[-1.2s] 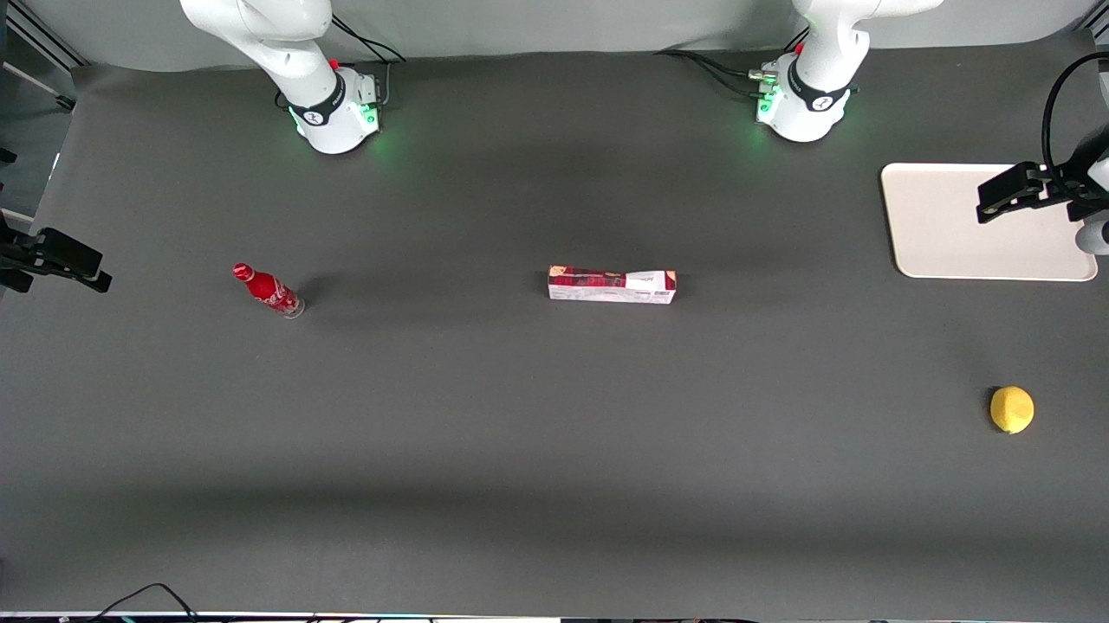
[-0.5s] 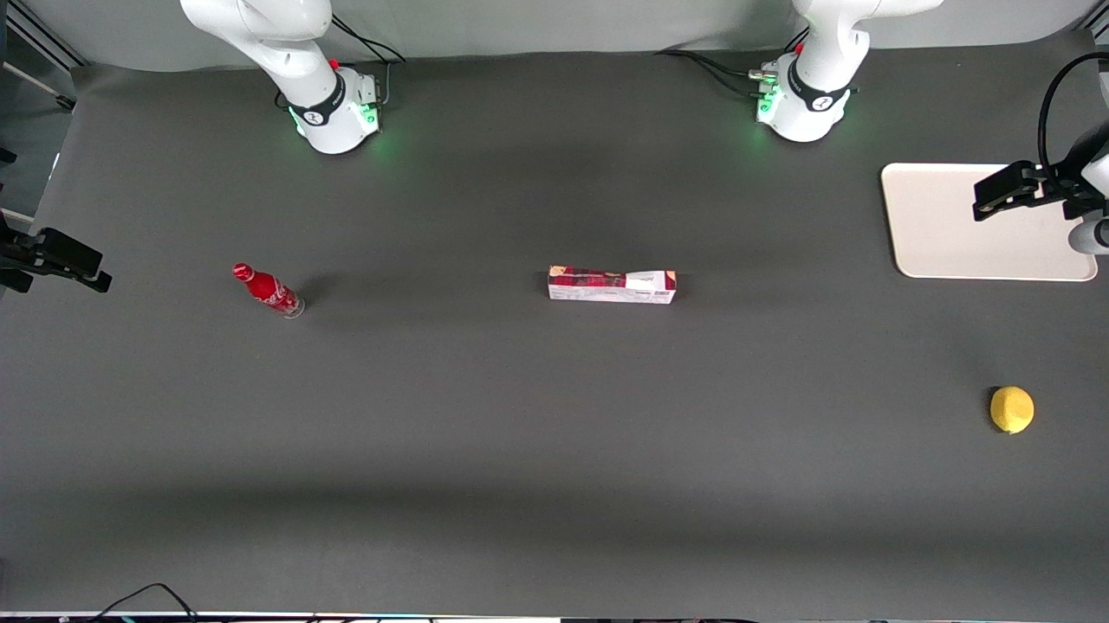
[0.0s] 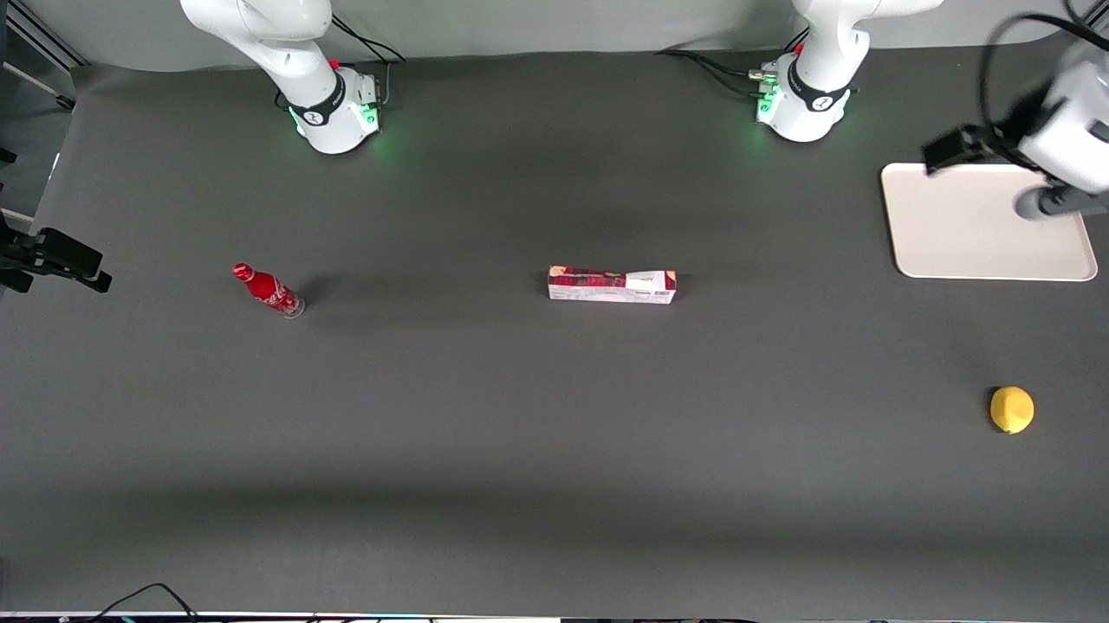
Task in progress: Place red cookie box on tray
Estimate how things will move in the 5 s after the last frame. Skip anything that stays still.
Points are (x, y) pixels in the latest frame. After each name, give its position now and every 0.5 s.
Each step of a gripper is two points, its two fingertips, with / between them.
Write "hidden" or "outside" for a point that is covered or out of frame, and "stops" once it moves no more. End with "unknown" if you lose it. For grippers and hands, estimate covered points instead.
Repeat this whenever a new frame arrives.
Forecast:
red cookie box: (612, 286) (612, 286) (612, 286) (612, 286) (612, 286) (612, 286) (612, 284) (613, 277) (644, 286) (686, 285) (805, 210)
gripper: (931, 172)/(1011, 159) (780, 133)/(835, 85) (667, 224)/(691, 170) (630, 289)/(640, 238) (620, 303)/(631, 258) (620, 304)/(631, 261) (614, 299)/(627, 259) (615, 288)/(621, 270) (628, 292)/(630, 286) (682, 299)/(684, 292) (802, 223)/(809, 216)

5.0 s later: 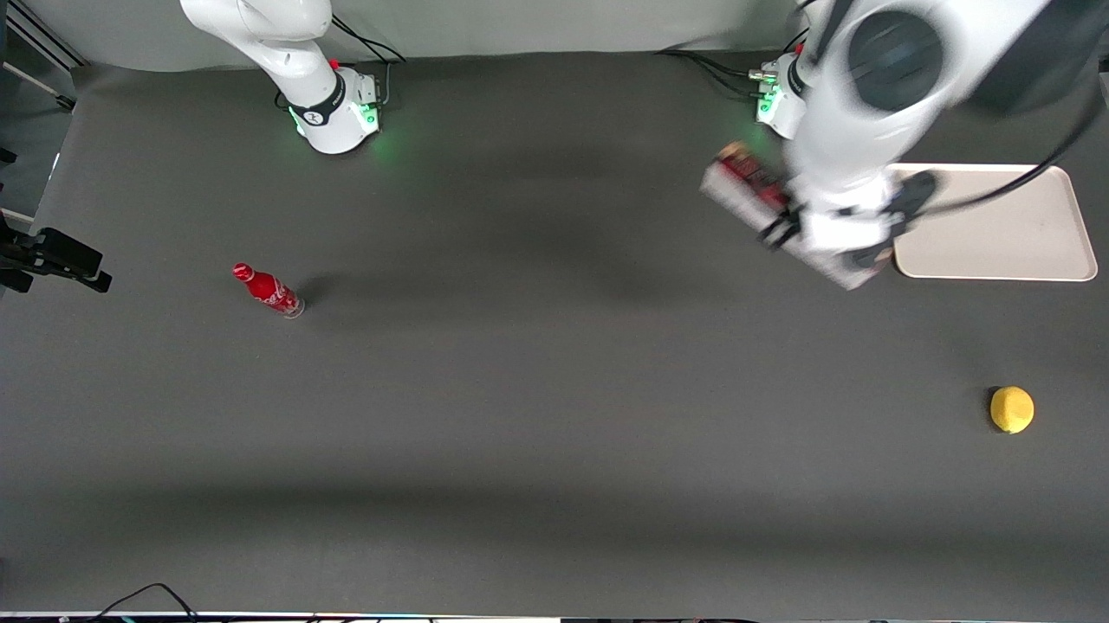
red cookie box: (794, 215) (993, 137) hidden (1107, 176) (1101, 185) (1088, 195) (1074, 206) (1066, 213) stops
gripper: (791, 229)/(798, 221) (986, 154)/(998, 148) outside outside (1102, 188)/outside (1074, 203)/(1083, 203) (1081, 207)/(1089, 207) (1063, 212)/(1103, 214) outside outside outside

